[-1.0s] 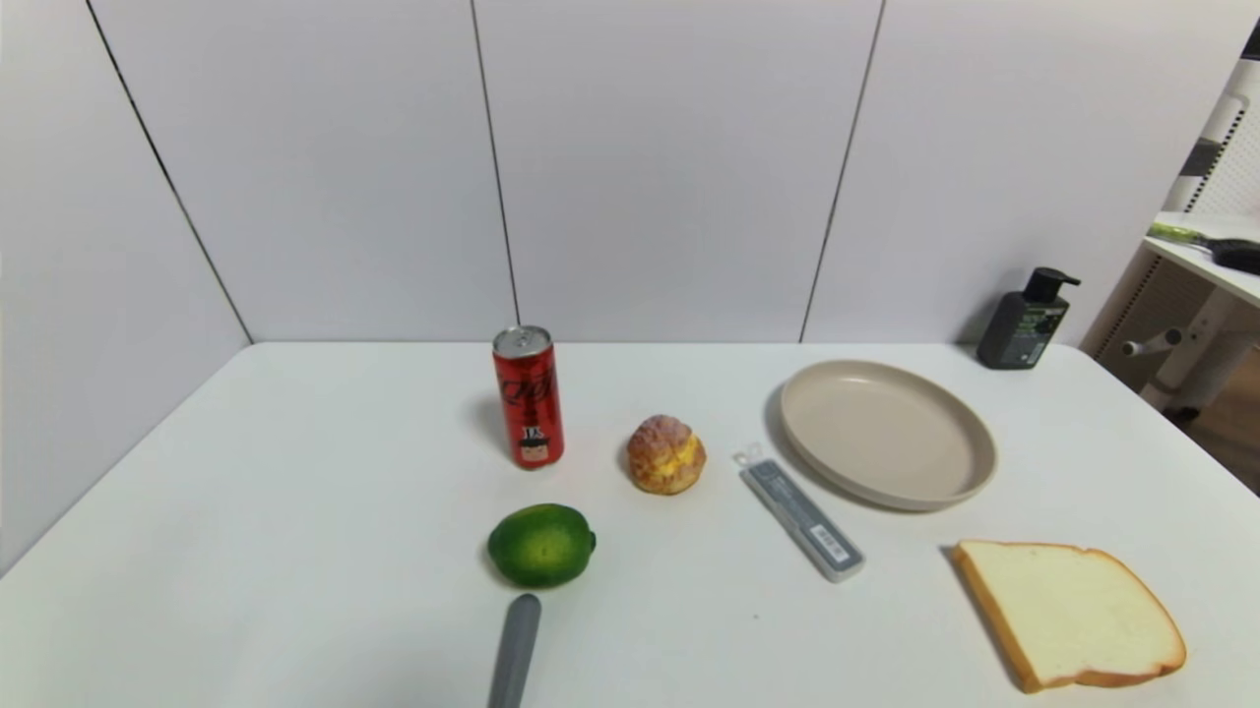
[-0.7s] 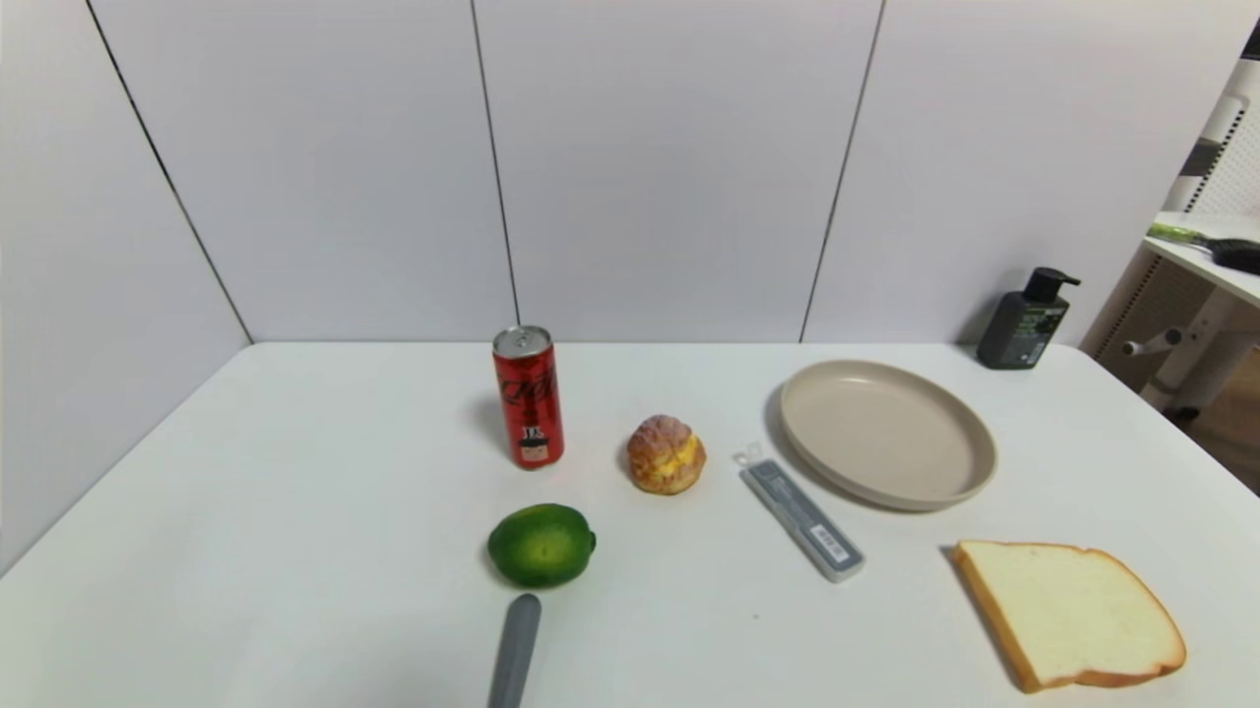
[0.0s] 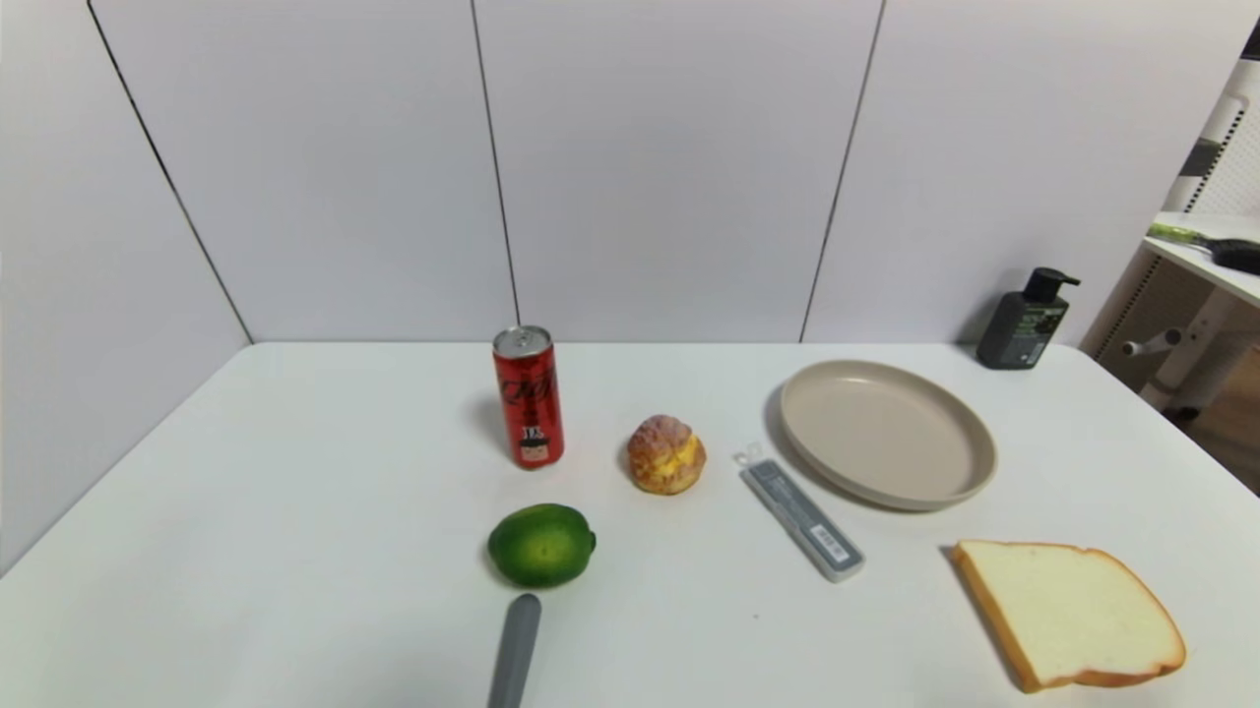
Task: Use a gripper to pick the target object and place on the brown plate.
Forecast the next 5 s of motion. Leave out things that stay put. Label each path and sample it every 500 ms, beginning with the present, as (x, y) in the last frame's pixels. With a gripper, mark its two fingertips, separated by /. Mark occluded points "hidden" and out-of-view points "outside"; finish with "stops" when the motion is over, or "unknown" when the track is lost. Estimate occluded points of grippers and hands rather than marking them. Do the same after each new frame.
red soda can: (530, 397) (530, 397) (530, 397) (530, 397) (530, 397) (530, 397) (530, 397) (530, 397) (528, 394) (539, 367) (633, 285)
black robot gripper: outside outside (752, 256)/(819, 189) (594, 367)/(658, 296) (516, 414)/(583, 348) (494, 401)/(562, 347) (474, 408)/(539, 358) (472, 414)/(534, 370) (485, 407)/(528, 378) (506, 377)/(547, 350) (597, 292)/(638, 267)

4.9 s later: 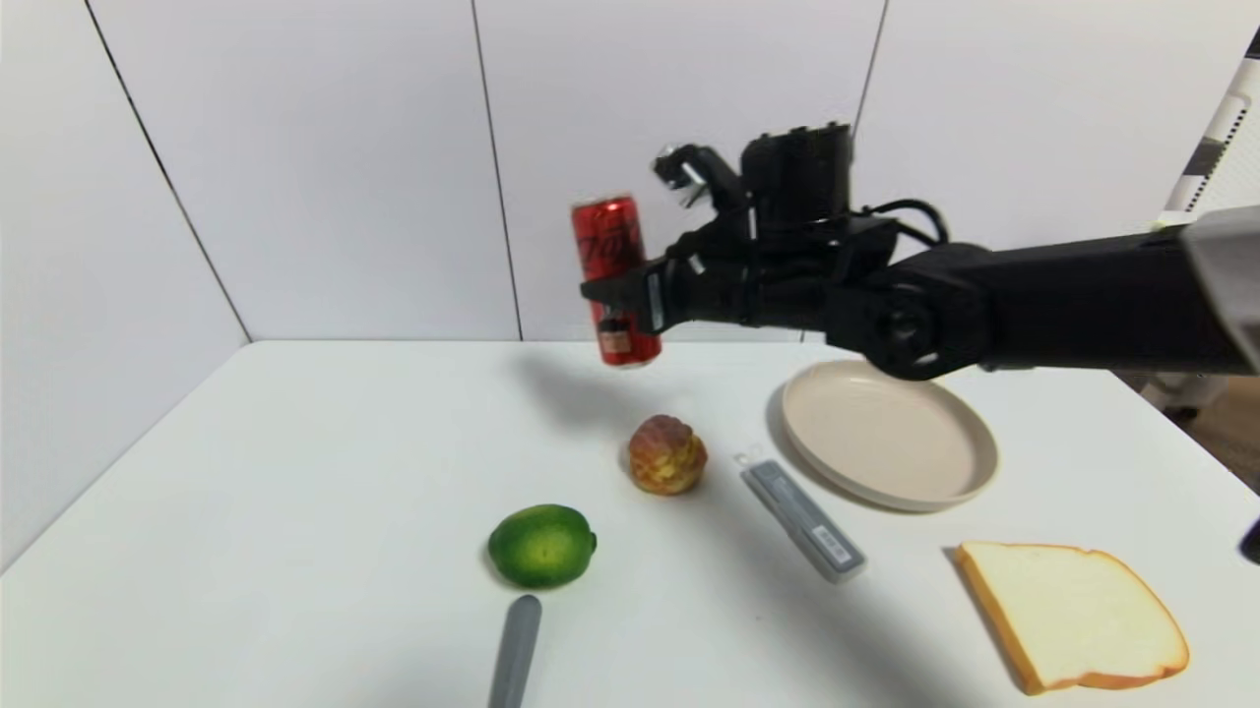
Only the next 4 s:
red soda can: (616, 281) (738, 308) (859, 335) (910, 352) (914, 362) (918, 372) stops
black robot gripper: (581, 289)/(622, 264) (701, 314)/(743, 291) (822, 338)/(863, 318) (877, 347)/(920, 326) (888, 345)/(935, 321) (900, 343)/(950, 316) (991, 261)/(1047, 232) outside outside

